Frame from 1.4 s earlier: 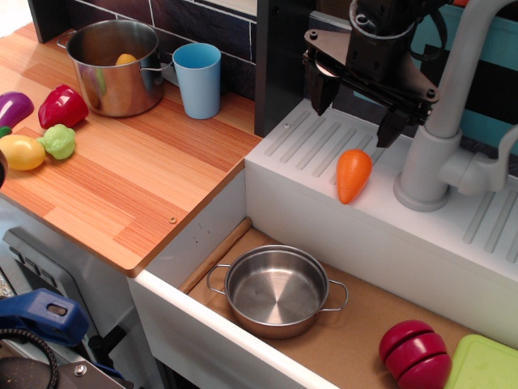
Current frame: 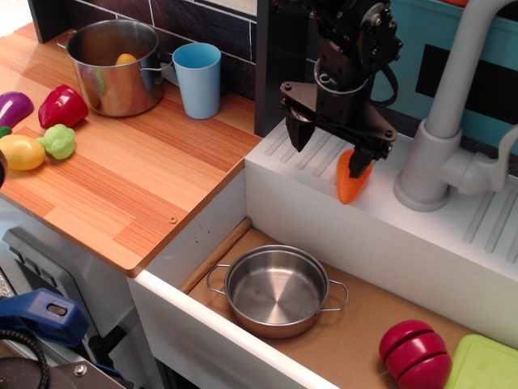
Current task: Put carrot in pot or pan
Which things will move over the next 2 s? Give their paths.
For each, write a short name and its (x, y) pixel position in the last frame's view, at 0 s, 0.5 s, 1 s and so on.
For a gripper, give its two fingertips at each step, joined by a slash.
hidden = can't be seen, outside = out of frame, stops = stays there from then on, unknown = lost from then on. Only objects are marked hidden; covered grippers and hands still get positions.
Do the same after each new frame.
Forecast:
orange toy carrot: (353, 174) (352, 171) (350, 170) (327, 170) (302, 188)
black robot gripper: (299, 151)/(354, 177) (313, 164)/(367, 190) (327, 169)/(374, 190) (305, 172)/(348, 190) (282, 190)/(322, 208)

